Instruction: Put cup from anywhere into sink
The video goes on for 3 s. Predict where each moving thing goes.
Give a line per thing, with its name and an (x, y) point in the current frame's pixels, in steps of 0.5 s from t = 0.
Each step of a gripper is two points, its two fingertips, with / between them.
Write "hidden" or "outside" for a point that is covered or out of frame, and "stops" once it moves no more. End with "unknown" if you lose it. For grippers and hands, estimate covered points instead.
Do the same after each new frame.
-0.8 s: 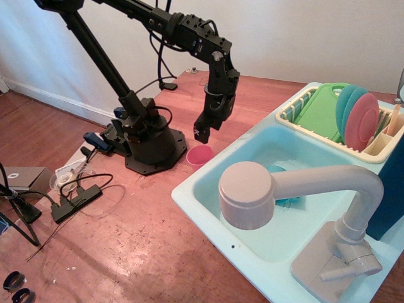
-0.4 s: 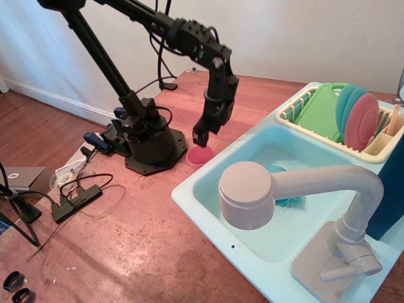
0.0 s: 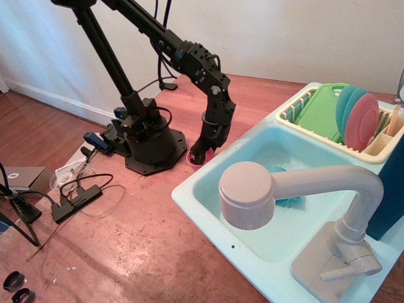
pink plastic cup: (201, 159) (199, 160) (203, 142) (243, 105) (288, 129) (285, 147) (283, 157)
black robot gripper: (196, 164)/(203, 151) (198, 159)/(200, 154) (203, 131)/(205, 128) (244, 91)/(246, 89) (291, 113)/(293, 110) (284, 120)/(288, 109) (280, 124)/(285, 109)

